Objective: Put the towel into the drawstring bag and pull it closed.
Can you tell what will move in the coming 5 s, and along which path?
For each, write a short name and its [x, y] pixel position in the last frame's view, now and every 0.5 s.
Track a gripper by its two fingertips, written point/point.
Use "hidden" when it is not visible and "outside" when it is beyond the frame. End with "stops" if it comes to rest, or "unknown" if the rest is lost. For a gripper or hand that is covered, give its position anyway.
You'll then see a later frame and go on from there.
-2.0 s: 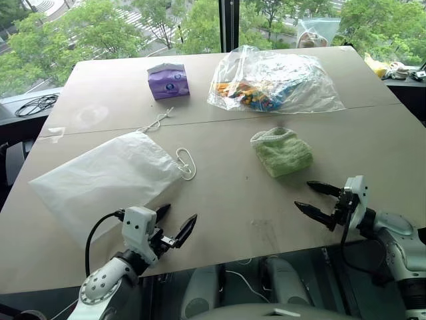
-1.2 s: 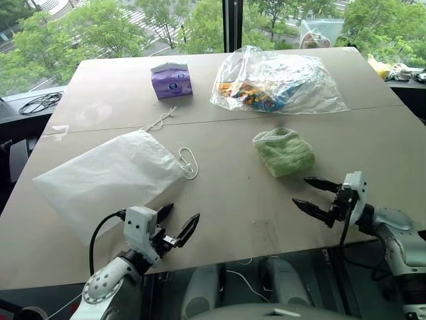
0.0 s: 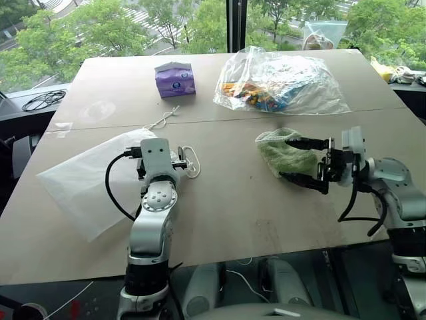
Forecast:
white drawstring bag: [113, 179] [108, 180] [102, 183] [94, 183] [88, 176] [127, 138] [105, 151] [87, 160] [81, 159] [104, 143] [126, 122]
left gripper: [146, 149]/[180, 147] [145, 151]/[174, 148] [140, 155]/[164, 150] [141, 154]/[153, 151] [142, 145]/[146, 145] [145, 122]/[149, 122] [129, 137]/[132, 137] [106, 153]/[109, 153] [95, 168]/[98, 169] [96, 143]/[99, 143] [114, 108]/[117, 108]
right gripper: [279, 173]/[285, 141] [279, 173]/[285, 142] [279, 173]/[285, 142] [278, 173]/[285, 142] [278, 171]/[286, 141] [277, 170]/[286, 140] [278, 169]/[287, 140] [278, 171]/[288, 142] [278, 171]/[288, 141] [277, 169]/[286, 140] [282, 145]/[302, 122]

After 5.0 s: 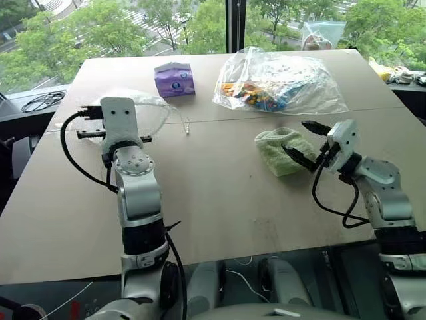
white drawstring bag: [126, 122] [117, 125] [120, 126] [120, 125] [120, 125] [120, 125] [119, 128] [132, 124] [159, 116] [180, 110] [202, 103]
green towel: [286, 152] [284, 151] [288, 135] [288, 135] [290, 131] [294, 131] [277, 135] [261, 141] [239, 142] [231, 141] [223, 141]
left gripper: [114, 108]/[117, 108] [120, 118]/[123, 118] [124, 117]/[128, 117] [128, 120]/[131, 120] [128, 121]/[132, 121] [128, 121]/[131, 121] [127, 122]/[130, 122] [136, 117]/[139, 117] [160, 113]/[163, 114] [181, 117]/[184, 119] [202, 122]/[204, 125]
right gripper: [282, 145]/[302, 122] [271, 164]/[288, 142] [278, 151]/[300, 132] [270, 122]/[294, 105] [280, 129]/[297, 118] [290, 131]/[296, 127] [275, 141]/[279, 137] [262, 146]/[265, 143] [242, 145]/[245, 143] [233, 144]/[236, 142] [224, 143]/[227, 141]

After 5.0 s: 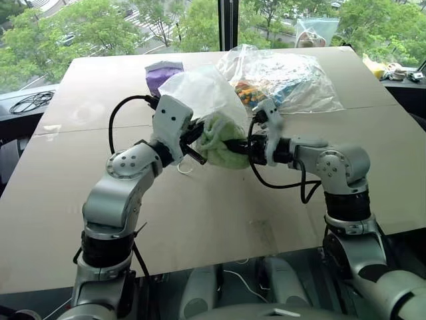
white drawstring bag: [202, 103] [202, 98] [198, 95] [185, 106] [182, 132] [181, 153] [170, 128] [212, 112] [234, 100] [202, 100] [210, 88]
green towel: [223, 141] [233, 123] [235, 112] [220, 120] [219, 130] [216, 139] [214, 120] [238, 124] [252, 115] [225, 119] [225, 111]
left gripper: [202, 122]/[204, 125] [212, 124]/[214, 126] [216, 127]/[217, 130] [218, 128]/[219, 130] [226, 125]/[228, 128] [234, 125]/[236, 127] [240, 130]/[241, 133] [243, 135]/[244, 138] [246, 115]/[247, 118] [222, 81]/[224, 83] [231, 91]/[233, 93]
right gripper: [224, 143]/[227, 141] [235, 116]/[238, 112] [238, 108]/[241, 104] [222, 124]/[225, 120] [223, 138]/[226, 134] [224, 151]/[228, 146] [220, 133]/[223, 129] [245, 124]/[248, 121] [259, 118]/[262, 115] [218, 108]/[221, 104] [217, 122]/[220, 118]

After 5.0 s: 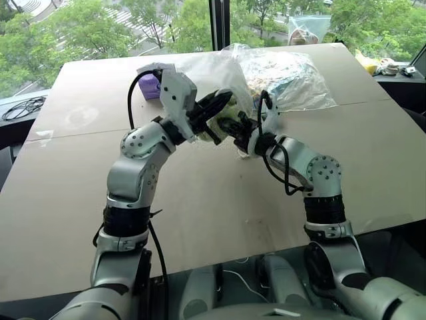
white drawstring bag: [210, 88] [228, 57] [226, 67] [191, 93] [196, 117] [200, 121] [198, 121] [203, 125] [196, 101] [221, 112] [218, 135]
green towel: [225, 111] [249, 75] [253, 77] [223, 110] [226, 115] [226, 117] [226, 117] [229, 118] [216, 99] [224, 109] [218, 133]
left gripper: [231, 91]/[233, 93] [229, 102]/[231, 105] [244, 117]/[246, 119] [230, 90]/[232, 93] [215, 84]/[216, 87] [212, 80]/[213, 83] [214, 81]/[216, 84] [216, 87]/[218, 89] [238, 105]/[239, 107] [229, 109]/[230, 112] [226, 107]/[228, 110]
right gripper: [217, 122]/[220, 118] [248, 95]/[252, 92] [256, 97]/[260, 93] [223, 109]/[227, 105] [227, 105]/[232, 102] [238, 146]/[252, 139] [226, 146]/[244, 136] [236, 139]/[244, 135] [228, 125]/[230, 117] [221, 122]/[227, 114] [248, 146]/[257, 139]

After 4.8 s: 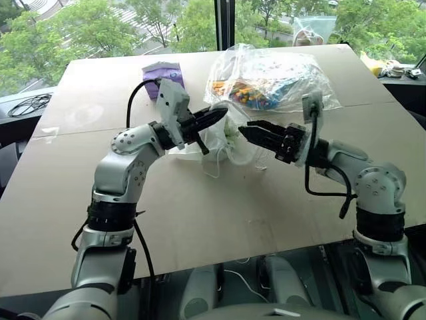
left gripper: [226, 107]/[228, 110] [226, 107]/[228, 109] [208, 91]/[215, 97] [190, 76]/[202, 84] [165, 80]/[180, 91] [194, 136]/[205, 148] [212, 156]/[222, 168] [220, 156]/[231, 167] [220, 154]/[229, 163] [216, 150]/[222, 155] [212, 145]/[215, 147]
right gripper: [238, 128]/[247, 123] [262, 173]/[272, 163] [258, 169]/[267, 161] [255, 166]/[261, 160] [252, 163]/[256, 160] [250, 164]/[254, 161] [249, 164]/[252, 162] [248, 164]/[251, 162] [252, 159]/[255, 157] [260, 150]/[263, 148] [268, 142]/[271, 139]

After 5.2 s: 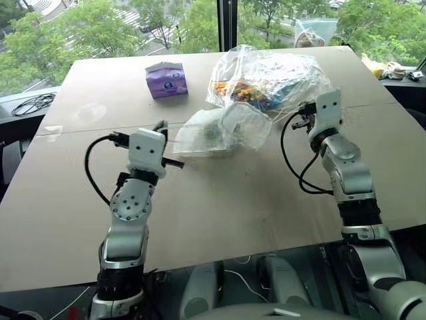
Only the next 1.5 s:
white drawstring bag: [223, 129] [228, 108] [230, 125] [233, 132]
green towel: [218, 132] [226, 117] [229, 125] [231, 127]
left gripper: [163, 121]/[166, 122] [67, 90]/[70, 90] [68, 124]/[75, 125] [116, 152]/[142, 157]
right gripper: [299, 107]/[302, 105] [358, 80]/[361, 79] [358, 113]/[363, 110] [304, 155]/[317, 142]

